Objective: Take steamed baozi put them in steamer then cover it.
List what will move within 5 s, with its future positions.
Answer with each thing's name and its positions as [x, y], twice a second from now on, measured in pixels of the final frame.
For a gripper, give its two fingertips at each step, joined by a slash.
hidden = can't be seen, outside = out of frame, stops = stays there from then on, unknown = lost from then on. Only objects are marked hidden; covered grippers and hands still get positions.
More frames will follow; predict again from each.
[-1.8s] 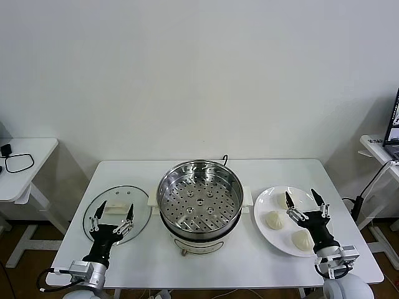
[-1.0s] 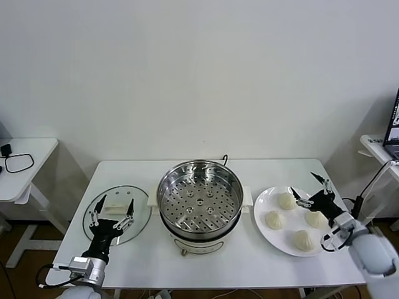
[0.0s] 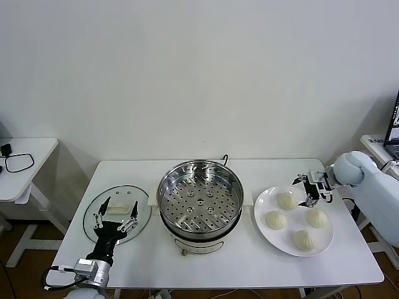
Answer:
white baozi: [287, 201] [287, 201] [286, 201] [286, 200] [286, 191] [270, 169] [229, 165] [205, 173] [201, 180] stops
robot's left gripper: [108, 197]/[136, 200] [107, 198]/[135, 202] [107, 198]/[135, 202] [106, 198]/[134, 202] [108, 197]/[136, 201] [105, 197]/[134, 201] [98, 198]/[127, 202] [93, 201]/[122, 204] [91, 202]/[119, 206] [90, 203]/[119, 206] [95, 202]/[124, 206]
robot's right gripper: [294, 185]/[300, 206] [290, 189]/[297, 209] [287, 191]/[294, 210] [286, 193]/[292, 209] [287, 179]/[296, 196] [255, 157]/[273, 171] [209, 161]/[230, 166] [195, 175]/[215, 177] [194, 180]/[213, 182] [193, 179]/[216, 183] [220, 156]/[243, 168]

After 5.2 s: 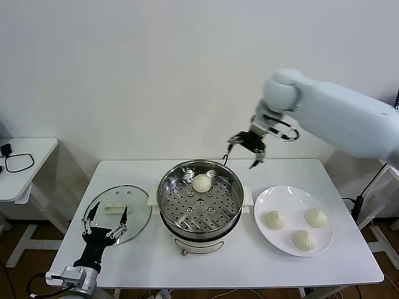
white baozi: [275, 220] [275, 220] [275, 220] [275, 220] [275, 220] [275, 220] [279, 217] [256, 202] [234, 188] [201, 189] [182, 196]
robot's left gripper: [98, 202]/[126, 206] [103, 201]/[132, 206] [103, 201]/[131, 206] [104, 202]/[133, 207] [105, 203]/[133, 208] [106, 203]/[133, 208] [106, 201]/[134, 206] [110, 200]/[138, 205] [106, 199]/[135, 204] [99, 200]/[128, 205] [96, 201]/[125, 205]
robot's right gripper: [243, 154]/[263, 171] [277, 172]/[287, 194] [282, 197]/[290, 219] [280, 205]/[287, 227] [276, 209]/[282, 230] [275, 211]/[280, 229] [279, 208]/[284, 226] [273, 189]/[279, 210] [231, 177]/[237, 198] [194, 181]/[200, 200] [178, 186]/[184, 204]

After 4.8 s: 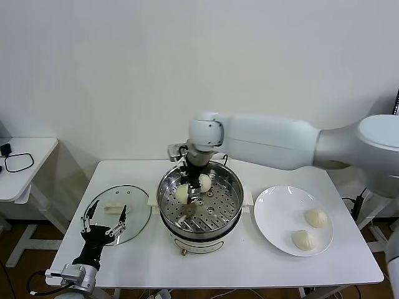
white baozi: [304, 240] [304, 240] [304, 240] [304, 240] [304, 240] [304, 240] [304, 240] [304, 240] [304, 230] [286, 181] [245, 168]
robot's left gripper: [97, 200]/[125, 205] [96, 200]/[124, 204] [99, 199]/[128, 204] [105, 198]/[134, 203] [108, 198]/[136, 204] [109, 198]/[137, 204] [110, 199]/[138, 205] [110, 199]/[138, 204] [110, 198]/[138, 204] stops
robot's right gripper: [182, 185]/[188, 204] [177, 185]/[184, 206] [205, 167]/[213, 190] [271, 181]/[282, 204] [296, 210]/[308, 233] [305, 226]/[317, 249] [303, 228]/[315, 251] [302, 230]/[311, 249] [302, 217]/[311, 236] [276, 168]/[291, 185] [232, 164]/[253, 175]

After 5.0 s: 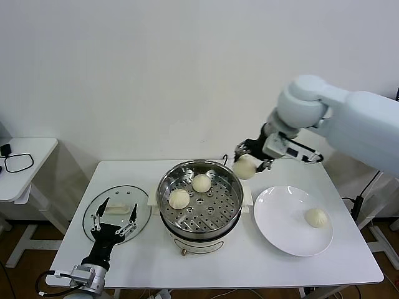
white baozi: [245, 168] [226, 186] [208, 205] [199, 214] [198, 217] stops
robot's left gripper: [107, 197]/[136, 203] [103, 198]/[132, 204] [100, 201]/[128, 206] [97, 202]/[124, 207] [95, 202]/[123, 207] [98, 202]/[126, 206] [102, 200]/[131, 205] [105, 200]/[133, 205] [107, 200]/[135, 206] stops
robot's right gripper: [232, 164]/[253, 175] [206, 190]/[229, 194] [193, 207]/[216, 208] [187, 217]/[210, 217] [186, 217]/[211, 218] [201, 188]/[227, 196] [267, 175]/[285, 195] [305, 194]/[318, 216] [319, 203]/[330, 225] [317, 206]/[327, 227] [314, 207]/[323, 227]

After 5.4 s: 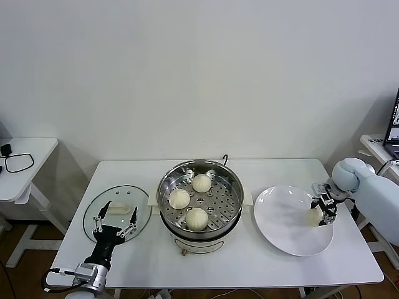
white baozi: [315, 217] [319, 211] [289, 190] [256, 173] [226, 177] [217, 190] [219, 195] stops
robot's left gripper: [109, 201]/[136, 206] [112, 199]/[140, 205] [111, 197]/[139, 203] [105, 196]/[133, 201] [99, 197]/[127, 202] [98, 197]/[126, 202] [98, 197]/[125, 202] [98, 197]/[126, 202] [101, 197]/[128, 202] [100, 193]/[128, 198] [98, 187]/[126, 192]
robot's right gripper: [315, 208]/[323, 226] [319, 201]/[326, 220] [298, 179]/[305, 199] [252, 162]/[259, 182] [219, 168]/[227, 186] [217, 182]/[225, 199] [219, 187]/[227, 204] [218, 187]/[228, 207] [226, 173]/[235, 194] [235, 154]/[238, 177] [257, 121]/[243, 141]

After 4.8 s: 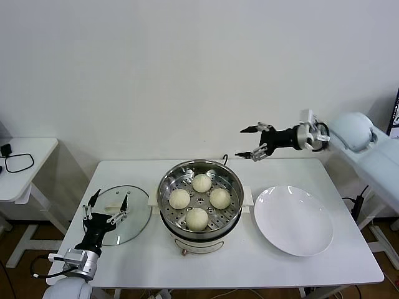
glass lid with cream handle: [117, 215] [117, 215] [117, 215] [117, 215] [117, 215] [117, 215] [117, 215] [117, 215] [117, 215] [115, 211] [92, 196]
robot's left gripper: [98, 189]/[126, 194] [99, 185]/[127, 190] [102, 186]/[130, 192] [101, 196]/[124, 207] [109, 207]/[120, 221] [110, 199]/[117, 212] [112, 191]/[117, 204] [114, 186]/[119, 200] [117, 191]/[119, 198] [117, 190]/[118, 192] [92, 173]/[93, 175]
robot's right gripper: [245, 130]/[238, 153] [277, 125]/[255, 139] [298, 165]/[272, 169] [303, 190]/[276, 191] [304, 197]/[278, 196] [304, 200]/[278, 199] [304, 203]/[278, 202] stops

